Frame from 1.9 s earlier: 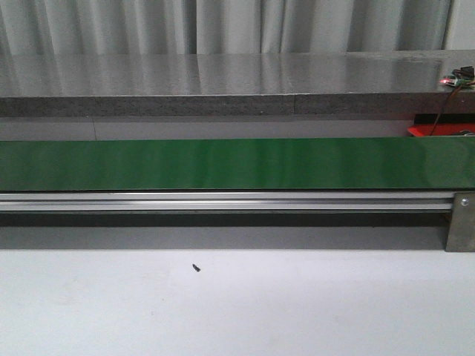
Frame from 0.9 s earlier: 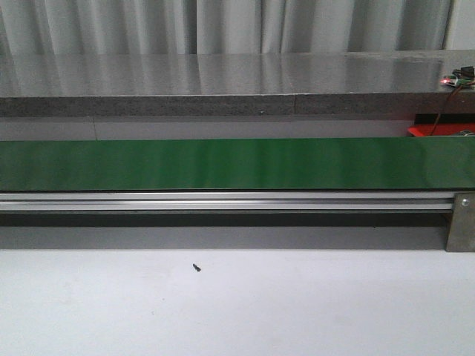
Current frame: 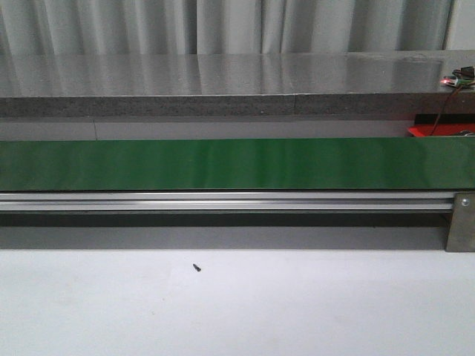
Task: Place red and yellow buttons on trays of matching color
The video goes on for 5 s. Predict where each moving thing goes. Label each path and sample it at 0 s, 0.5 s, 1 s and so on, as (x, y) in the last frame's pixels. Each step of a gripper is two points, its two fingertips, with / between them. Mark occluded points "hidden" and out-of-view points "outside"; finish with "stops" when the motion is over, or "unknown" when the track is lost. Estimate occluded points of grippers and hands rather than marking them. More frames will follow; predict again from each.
red push button with blue base: hidden hidden (3, 154) (14, 142) (39, 141) (65, 140) (91, 139) (120, 139) (146, 139) (171, 139) (196, 139)

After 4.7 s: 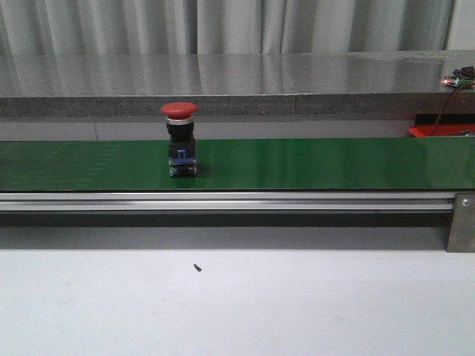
red push button with blue base: (181, 139) (205, 139) (229, 139) (255, 139) (282, 138) (306, 137) (387, 121) (473, 102) hidden hidden hidden
red push button with yellow tab: hidden hidden (13, 136) (34, 135) (59, 135) (83, 135) (107, 134) (132, 134) (157, 133) (183, 133) (210, 133)
robot's right gripper: outside outside outside (387, 28)/(441, 28) (286, 87)/(337, 90) (272, 121)/(311, 121) (327, 99)/(355, 99) outside outside outside outside

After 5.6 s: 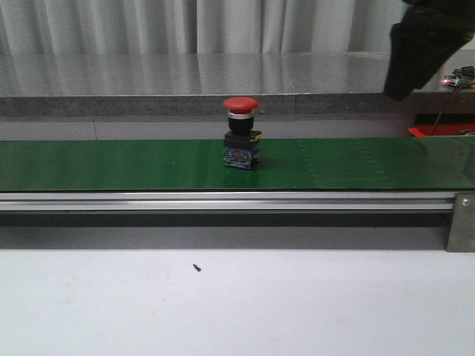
red push button with yellow tab: (242, 133) (266, 132) (290, 132) (305, 131) hidden hidden hidden hidden hidden hidden hidden
robot's right gripper: (389, 90)/(408, 83) (307, 113)/(323, 105) (280, 131)/(297, 123) (287, 122)/(300, 116) (411, 59)/(427, 56) outside outside outside outside outside outside

